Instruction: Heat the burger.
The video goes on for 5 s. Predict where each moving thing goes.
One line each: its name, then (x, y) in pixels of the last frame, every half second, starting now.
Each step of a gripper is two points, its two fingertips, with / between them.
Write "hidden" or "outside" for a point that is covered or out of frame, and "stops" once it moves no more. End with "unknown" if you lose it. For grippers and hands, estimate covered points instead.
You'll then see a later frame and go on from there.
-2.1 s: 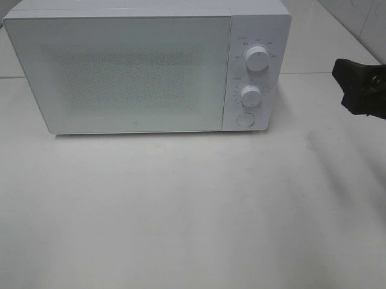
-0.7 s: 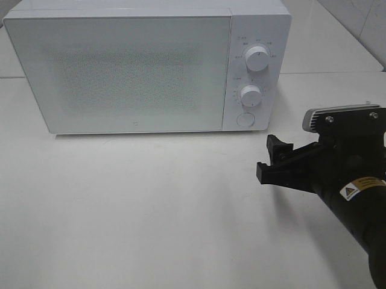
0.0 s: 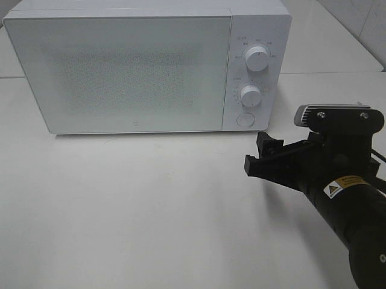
white microwave door: (125, 75) (125, 75) (125, 75) (125, 75) (125, 75) (125, 75) (125, 75) (123, 80) (118, 92) (100, 113) (85, 125)
right gripper: (258, 139)/(262, 134) (273, 137)/(277, 134) (278, 141)/(282, 136) (262, 137)/(265, 134) (245, 130)/(248, 127) (243, 123)/(245, 119) (243, 120)/(245, 117) (242, 121)/(245, 117) (242, 121)/(244, 118) (242, 121)/(245, 118) (241, 119)/(244, 114)

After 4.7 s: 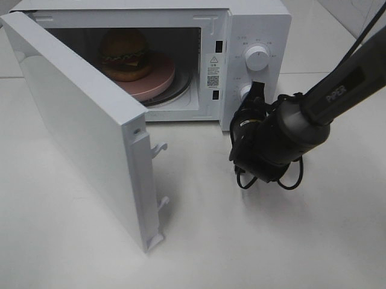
white microwave door: (88, 123) (83, 127) (77, 130) stops
right gripper: (242, 121)/(245, 117) (240, 117)/(244, 111) (238, 114)/(242, 105) (279, 149)/(286, 148) (298, 155)/(304, 160) (287, 153)/(296, 159) (264, 160)/(281, 163) (228, 146)/(248, 146) (198, 129)/(212, 124) (177, 121)/(186, 112) (161, 117)/(167, 103)

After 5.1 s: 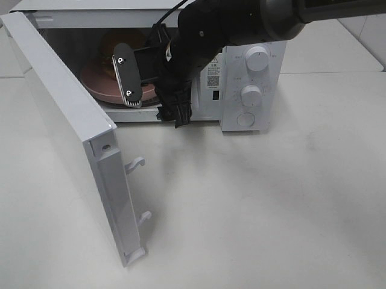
pink plate: (128, 78) (128, 78) (128, 78) (136, 79) (139, 83) (143, 80) (142, 93) (168, 107) (201, 120) (235, 134) (298, 149)
burger: (125, 55) (125, 55) (125, 55) (140, 54) (142, 57) (143, 54) (141, 63) (167, 73) (200, 83) (233, 94) (292, 103)
right gripper: (157, 116)/(163, 101) (145, 113)/(148, 95) (134, 108)/(136, 92) (136, 104)/(138, 96) (141, 107)/(143, 101) (165, 102)/(167, 96) (173, 114)/(174, 108) (203, 136)/(202, 128) (240, 160)/(236, 151) (276, 184)/(270, 173) (337, 211)/(329, 197)

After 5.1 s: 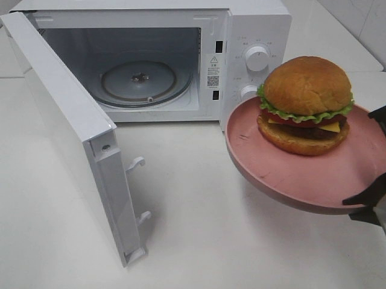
pink plate: (312, 152) (363, 147) (385, 137) (384, 131) hidden hidden hidden hidden (385, 231) (384, 217) (384, 199)
burger: (305, 105) (359, 105) (384, 104) hidden hidden hidden hidden hidden hidden hidden hidden
right gripper: (350, 216)/(343, 202) (375, 217)/(369, 202) outside outside outside (385, 223)/(384, 211) (381, 226)/(380, 213) (376, 228)/(375, 210) (370, 231)/(367, 210) (363, 222)/(353, 205) (360, 207)/(345, 194)

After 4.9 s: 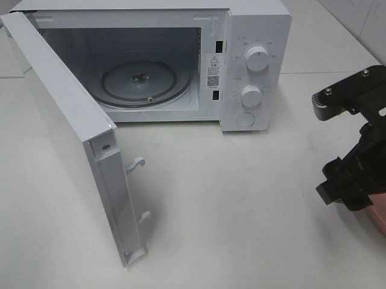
right gripper: (356, 208)/(339, 196) (379, 200)/(368, 186) outside outside outside outside outside outside outside outside outside

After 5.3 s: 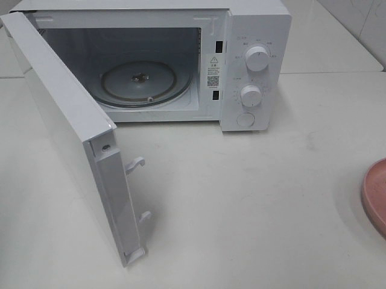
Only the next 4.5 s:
white microwave door: (77, 130) (77, 130) (77, 130) (77, 130) (99, 113) (117, 95) (124, 80) (125, 76) stops
left gripper: outside outside outside (7, 114)/(11, 117) (53, 104)/(57, 107) (97, 91)/(101, 94) (136, 74)/(141, 77) (166, 74)/(171, 76) (185, 93)/(191, 96) (204, 113)/(212, 116)

